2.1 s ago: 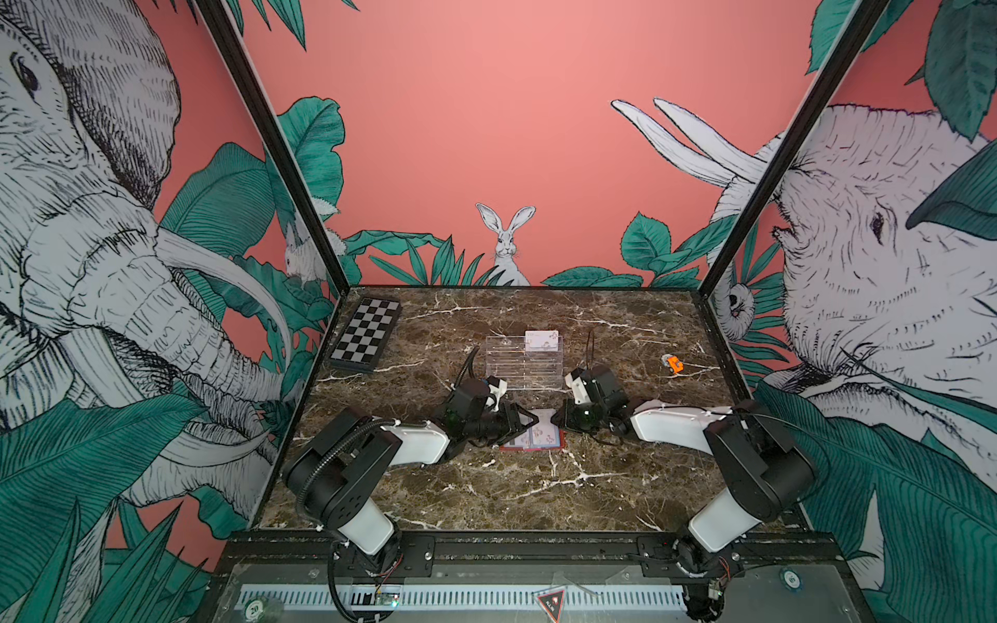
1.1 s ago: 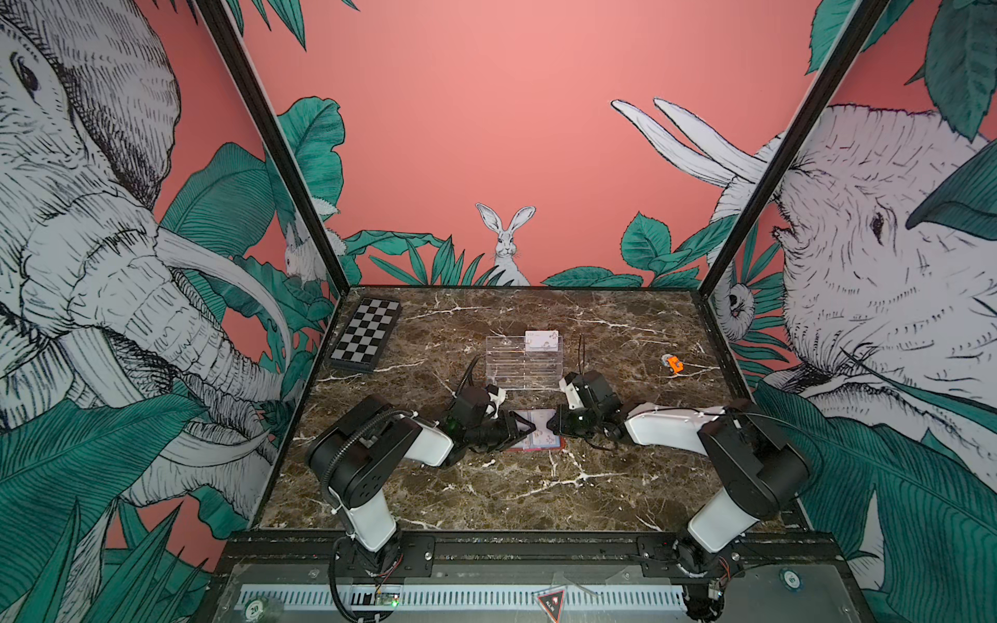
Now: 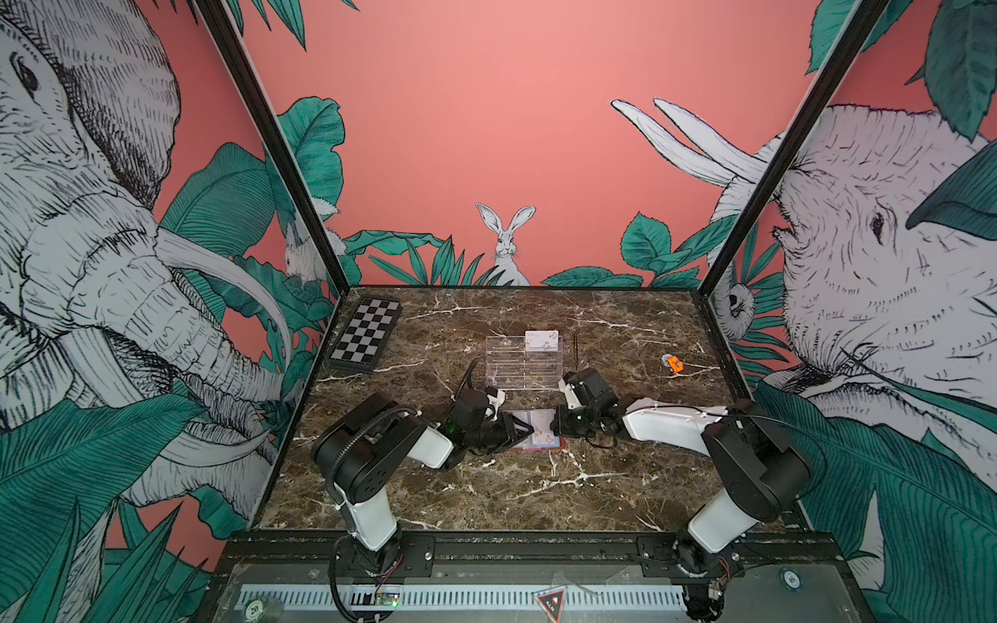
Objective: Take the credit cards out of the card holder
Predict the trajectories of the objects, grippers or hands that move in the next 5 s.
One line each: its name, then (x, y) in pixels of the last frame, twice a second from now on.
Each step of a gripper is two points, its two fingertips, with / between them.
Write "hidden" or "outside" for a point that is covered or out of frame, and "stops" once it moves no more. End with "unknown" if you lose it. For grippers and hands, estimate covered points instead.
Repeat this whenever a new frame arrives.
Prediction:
pale pink credit card: (544, 428) (544, 428) (542, 427) (541, 427) (539, 427) (534, 427) (533, 427) (533, 427) (523, 424) (517, 406) (526, 384)
robot's left gripper: (527, 436)/(533, 431) (527, 436)/(533, 431) (529, 435)/(533, 432) (529, 436)/(532, 433) (531, 435)/(531, 435) (527, 437)/(527, 436) (525, 436)/(531, 432) (529, 436)/(530, 435) (520, 429)/(520, 429) (513, 414)/(514, 413) (520, 382)/(520, 382)
robot's right gripper: (550, 427)/(552, 427) (553, 427)/(554, 427) (551, 427)/(552, 427) (550, 427)/(552, 427) (549, 427)/(551, 427) (549, 427)/(551, 427) (549, 427)/(551, 427) (549, 427)/(550, 428) (548, 428)/(550, 428) (554, 427)/(555, 427) (573, 372)/(595, 380)

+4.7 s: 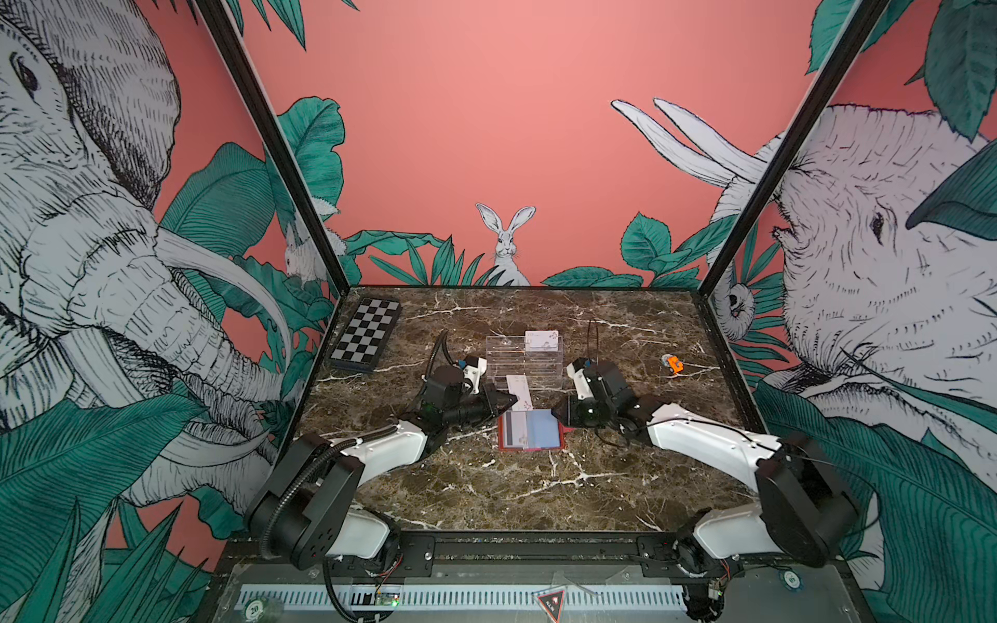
pale pink credit card: (519, 392) (530, 379) (542, 365) (553, 352) (557, 353) (561, 354) (569, 364) (572, 372) (578, 375) (586, 369) (592, 353)
robot's left gripper: (517, 399)/(517, 399) (526, 363)/(526, 362) (533, 356)/(533, 356) (549, 360)/(549, 360) (554, 362)/(554, 362) (555, 363)/(557, 359) (520, 354)/(537, 348) (479, 338)/(512, 348) (474, 337)/(509, 357) (475, 339)/(508, 363) (473, 344)/(506, 370)
robot's right gripper: (553, 410)/(562, 410) (582, 359)/(600, 370) (584, 346)/(596, 353) (574, 343)/(578, 345) (566, 347)/(569, 348) (567, 348)/(567, 349) (575, 359)/(575, 359) (579, 366)/(579, 366) (583, 370)/(584, 370) (593, 364)/(594, 363) (598, 351)/(599, 349)

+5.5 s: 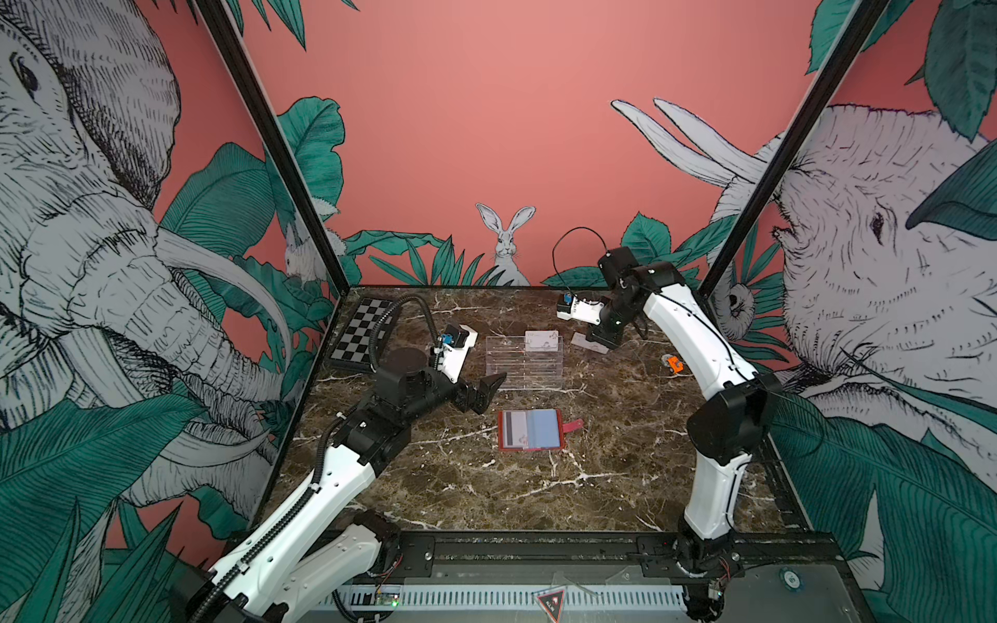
pale pink credit card: (590, 343) (568, 331) (550, 329) (542, 331) (539, 332) stops
robot's right gripper: (588, 341)/(588, 339) (567, 325)/(568, 323) (548, 327)/(548, 325) (539, 327)/(539, 325) (537, 330)/(537, 328) (538, 331)/(538, 329) (539, 332)/(539, 330) (539, 335)/(539, 333) (538, 337)/(538, 335) (538, 338)/(538, 335) (538, 333)/(539, 322)

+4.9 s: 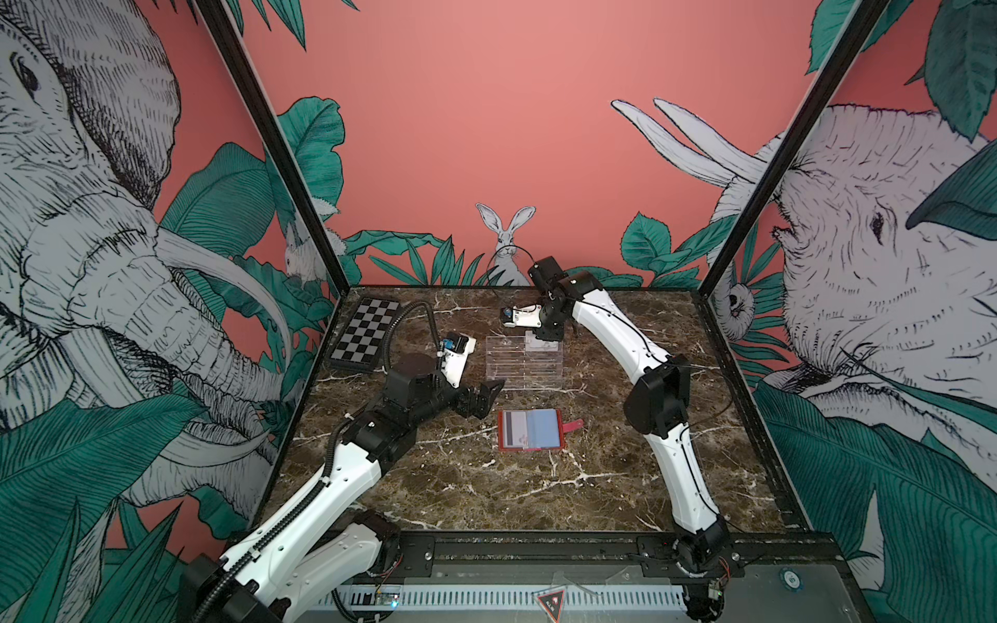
robot's left gripper: (470, 364)/(503, 383) (465, 365)/(500, 382) (456, 370)/(492, 386) (452, 374)/(488, 390) (456, 377)/(491, 392) (464, 383)/(497, 397) (469, 395)/(500, 400) (478, 411)/(504, 407) (479, 415)/(504, 409) (486, 433)/(509, 421) (491, 432)/(512, 419)
robot's right gripper: (538, 335)/(538, 327) (543, 320)/(547, 293) (562, 282)/(587, 248) (594, 273)/(633, 250) (600, 280)/(641, 261) (609, 299)/(651, 283) (616, 331)/(656, 322) (603, 352)/(632, 352) (589, 363)/(607, 368) (552, 390)/(565, 394) (532, 406)/(542, 408)

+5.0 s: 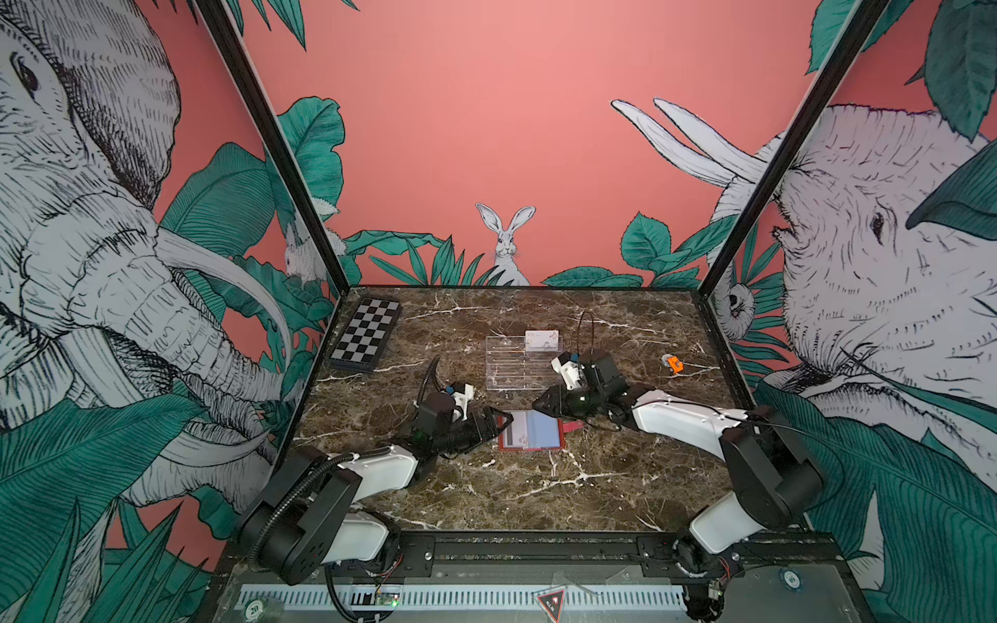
robot's left gripper: (491, 432)/(512, 419) (490, 437)/(511, 423) (500, 437)/(515, 425) (509, 431)/(514, 426) (513, 430)/(513, 430) stops
robot's right gripper: (532, 406)/(542, 408) (527, 415)/(534, 417) (529, 417)/(535, 418) (532, 423)/(536, 425) (531, 423)/(537, 425) (524, 409)/(552, 414) (514, 414)/(548, 417) stops

